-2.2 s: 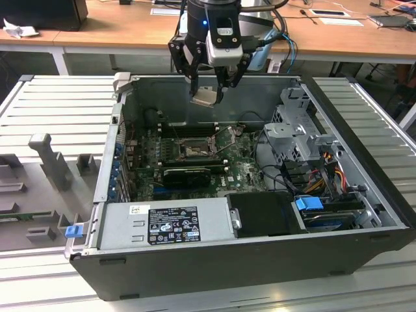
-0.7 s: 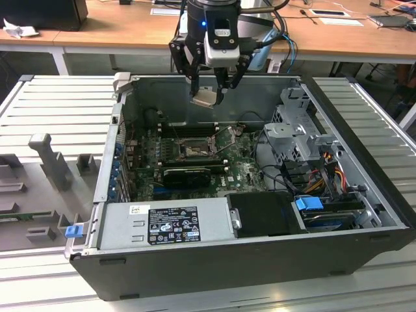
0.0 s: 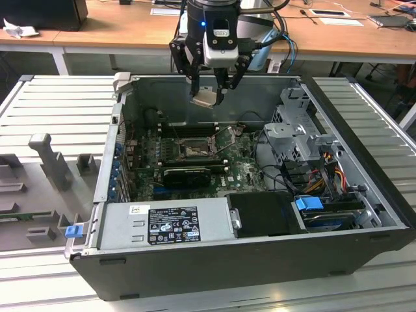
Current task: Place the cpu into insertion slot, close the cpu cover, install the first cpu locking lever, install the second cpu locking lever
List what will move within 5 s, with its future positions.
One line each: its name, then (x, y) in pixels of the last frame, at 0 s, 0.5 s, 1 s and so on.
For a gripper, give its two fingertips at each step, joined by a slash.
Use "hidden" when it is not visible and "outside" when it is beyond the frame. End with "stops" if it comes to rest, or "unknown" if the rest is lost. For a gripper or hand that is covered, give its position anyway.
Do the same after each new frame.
silver cpu chip: (205, 98) (205, 99) (206, 99) (206, 99) (206, 99) (207, 99) (207, 100) (207, 102) (207, 102) (207, 105) (208, 108)
gripper: (218, 103)/(197, 96) (218, 103)/(197, 96) (218, 103)/(198, 96) (218, 104)/(198, 96) (218, 104)/(199, 96) (219, 105)/(200, 96) (218, 106)/(200, 97) (218, 107)/(200, 98) (218, 108)/(201, 98) (218, 110)/(202, 100) (217, 114)/(204, 103)

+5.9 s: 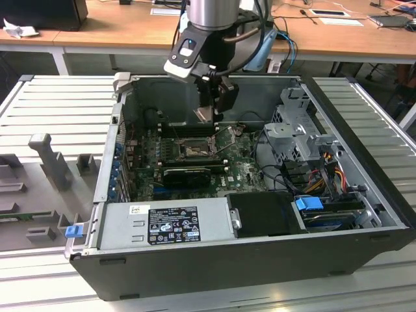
silver cpu chip: (208, 114) (208, 115) (208, 116) (208, 117) (208, 117) (209, 118) (209, 119) (210, 121) (210, 123) stops
gripper: (216, 122)/(206, 109) (216, 123)/(206, 110) (216, 124)/(206, 111) (215, 126)/(206, 112) (215, 126)/(206, 113) (215, 127)/(208, 113) (214, 128)/(209, 114) (213, 129)/(211, 115) (212, 132)/(210, 118) stops

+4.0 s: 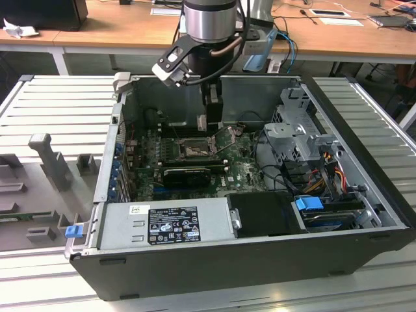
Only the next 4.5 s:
gripper: (212, 132)/(210, 118) (211, 134)/(210, 120) (211, 135)/(209, 121) (211, 135)/(209, 121) (211, 135)/(209, 121) (211, 136)/(209, 122) (211, 137)/(209, 122) (211, 137)/(209, 123) (211, 138)/(209, 124) (210, 141)/(209, 127)

